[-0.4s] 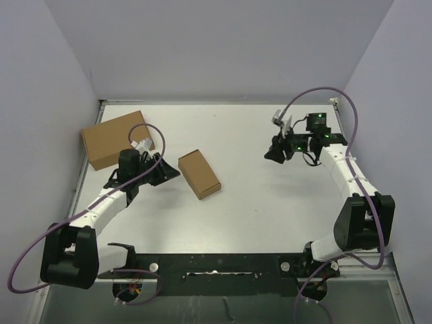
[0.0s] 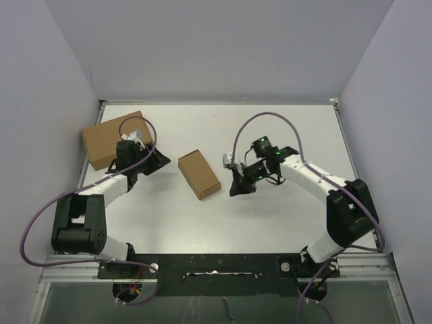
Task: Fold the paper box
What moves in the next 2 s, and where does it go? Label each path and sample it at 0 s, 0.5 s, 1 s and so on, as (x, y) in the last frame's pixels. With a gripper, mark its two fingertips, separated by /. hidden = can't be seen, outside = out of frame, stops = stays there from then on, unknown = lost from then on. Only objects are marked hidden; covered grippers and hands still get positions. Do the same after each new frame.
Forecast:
small brown cardboard box: (199, 174) (199, 174) (214, 173) (230, 176) (228, 176)
robot's left gripper: (162, 164)/(170, 160) (178, 155)/(185, 151) (196, 170)/(204, 168) (205, 174)/(214, 172) (173, 134)/(193, 136)
robot's right gripper: (230, 194)/(230, 193) (218, 197)/(218, 196) (244, 177)/(245, 176) (260, 174)/(261, 173) (269, 136)/(283, 113)

